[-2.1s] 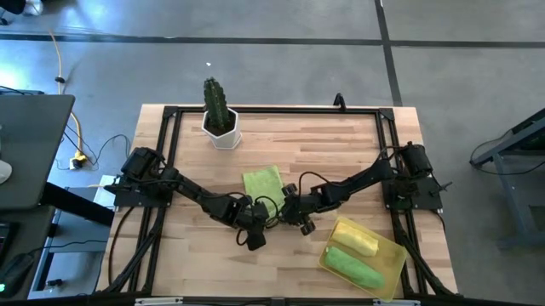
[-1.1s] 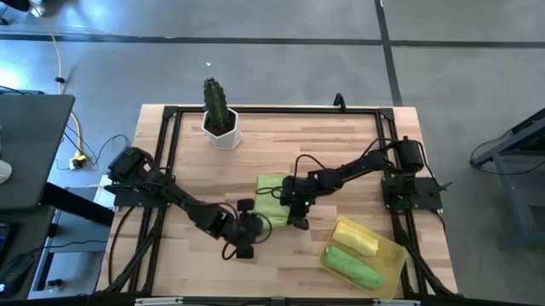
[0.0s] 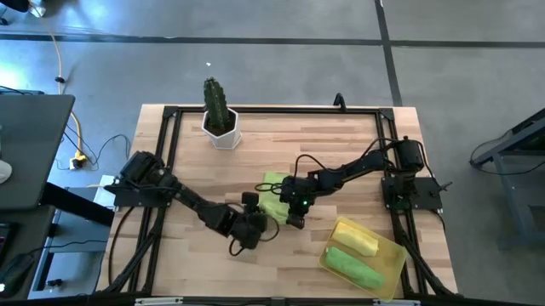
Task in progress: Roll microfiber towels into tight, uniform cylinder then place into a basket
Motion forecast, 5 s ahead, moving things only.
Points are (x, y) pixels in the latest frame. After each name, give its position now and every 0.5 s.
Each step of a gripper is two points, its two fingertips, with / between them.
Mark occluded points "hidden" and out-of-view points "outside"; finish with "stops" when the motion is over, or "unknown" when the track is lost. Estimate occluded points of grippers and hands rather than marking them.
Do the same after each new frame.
light green microfiber towel: (275, 199) (275, 199) (275, 199) (275, 199) (275, 199) (270, 202) (270, 209) stops
robot's left gripper: (264, 214)/(264, 220) (262, 221)/(262, 228) (261, 211)/(260, 222) (260, 210)/(258, 223) (260, 212)/(258, 225) (257, 224)/(257, 226) (259, 235)/(259, 235) (261, 234)/(261, 234) (262, 232)/(262, 232) (265, 235)/(265, 235) (264, 237)/(264, 237)
robot's right gripper: (287, 222)/(287, 222) (288, 221)/(288, 221) (288, 221)/(288, 221) (288, 221)/(288, 221) (288, 222)/(288, 222) (287, 223)/(287, 223) (288, 222)/(288, 221) (297, 232)/(293, 225) (293, 225)/(289, 218) stops

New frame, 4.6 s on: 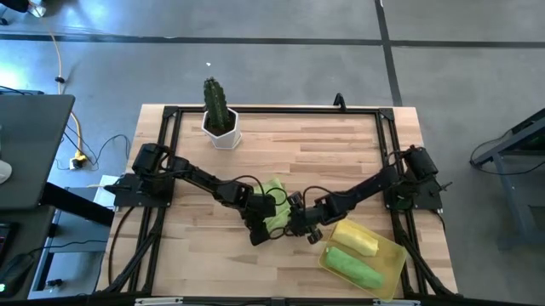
robot's left gripper: (265, 235)/(265, 235) (264, 238)/(264, 239) (261, 236)/(261, 238) (256, 237)/(255, 243) (264, 232)/(263, 240) (267, 233)/(265, 241) (271, 222)/(270, 229) (269, 224)/(268, 231) (262, 227)/(264, 234) (270, 221)/(271, 225) (270, 220)/(272, 225)
robot's right gripper: (294, 226)/(289, 217) (294, 221)/(294, 220) (296, 236)/(296, 236) (295, 234)/(295, 234) (295, 232)/(295, 232) (294, 232)/(294, 232) (294, 232)/(294, 232) (294, 233)/(293, 231) (296, 231)/(290, 222) (294, 230)/(289, 222) (296, 222)/(292, 214)

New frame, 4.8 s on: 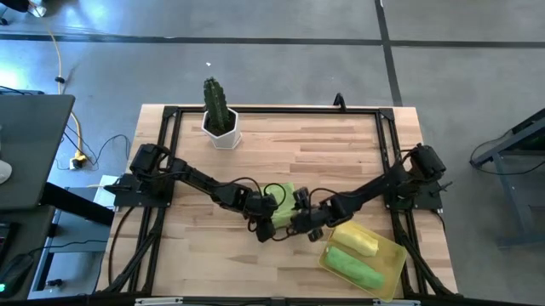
light green microfiber towel: (280, 207) (281, 206) (282, 205) (282, 205) (279, 201) (275, 185) (274, 176) (274, 171) stops
robot's left gripper: (270, 221)/(272, 225) (271, 219)/(273, 223) (271, 221)/(272, 225) (270, 220)/(272, 224) (268, 215)/(270, 220) (268, 201)/(269, 204) (267, 189)/(268, 191) stops
robot's right gripper: (295, 218)/(292, 209) (296, 229)/(293, 220) (302, 232)/(299, 223) (294, 227)/(292, 217) (293, 222)/(291, 212) (292, 204)/(290, 195) (294, 193)/(291, 184) (291, 188)/(290, 179) (293, 194)/(291, 185) (293, 186)/(291, 177) (294, 189)/(291, 178)

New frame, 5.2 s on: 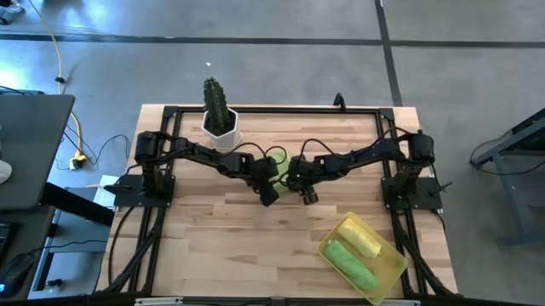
light green microfiber towel: (278, 173) (279, 181) (282, 188) (282, 189) (283, 190) (285, 190) (286, 191) (281, 188) (280, 188) (279, 191) (278, 193)
robot's left gripper: (271, 191)/(272, 193) (269, 194)/(270, 196) (263, 193)/(263, 195) (268, 204)/(268, 207) (272, 199)/(272, 205) (271, 195)/(272, 203) (270, 207)/(270, 207) stops
robot's right gripper: (295, 189)/(292, 179) (295, 189)/(295, 188) (299, 202)/(299, 202) (301, 205)/(301, 205) (300, 205)/(300, 205) (300, 204)/(300, 204) (304, 197)/(302, 192) (296, 202)/(293, 195) stops

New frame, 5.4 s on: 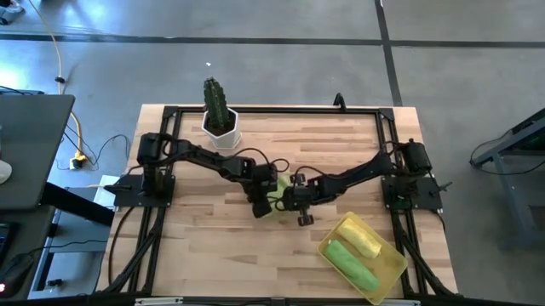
light green microfiber towel: (277, 195) (274, 200) (275, 209) (279, 205) (280, 203) (282, 203) (283, 205) stops
robot's left gripper: (267, 211)/(267, 212) (254, 204)/(255, 208) (240, 189)/(241, 196) (262, 209)/(261, 217) (269, 209)/(268, 218) (269, 212)/(269, 216) (268, 219)/(268, 221) (268, 217)/(268, 218) (269, 216)/(270, 217) stops
robot's right gripper: (294, 205)/(294, 205) (291, 213)/(291, 213) (295, 219)/(295, 219) (296, 216)/(296, 216) (297, 214)/(297, 214) (299, 216)/(299, 212) (305, 210)/(304, 204) (303, 207)/(302, 199) (296, 223)/(293, 212) (297, 219)/(295, 210) (299, 215)/(298, 210)

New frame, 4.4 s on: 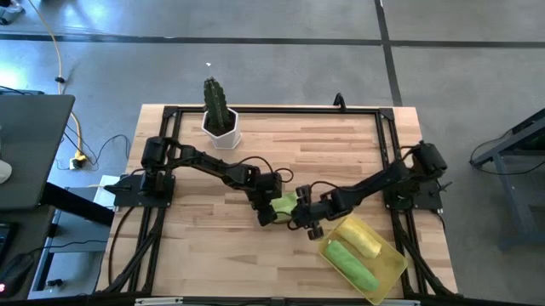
rolled green towel: (352, 265) (352, 265) (352, 265) (352, 265) (352, 265) (352, 265) (352, 265) (351, 265) (346, 263) stops
robot's left gripper: (270, 217)/(270, 218) (272, 218)/(272, 219) (265, 214)/(265, 219) (257, 206)/(256, 214) (273, 212)/(271, 219) (272, 211)/(271, 219) (265, 224)/(265, 227) (266, 219)/(266, 220) stops
robot's right gripper: (297, 219)/(294, 210) (299, 217)/(297, 210) (299, 215)/(299, 215) (300, 222)/(300, 222) (300, 219)/(300, 219) (299, 220)/(299, 218) (301, 212)/(299, 204) (295, 220)/(291, 212) (295, 224)/(292, 216) (294, 225)/(290, 214) (306, 230)/(303, 221)

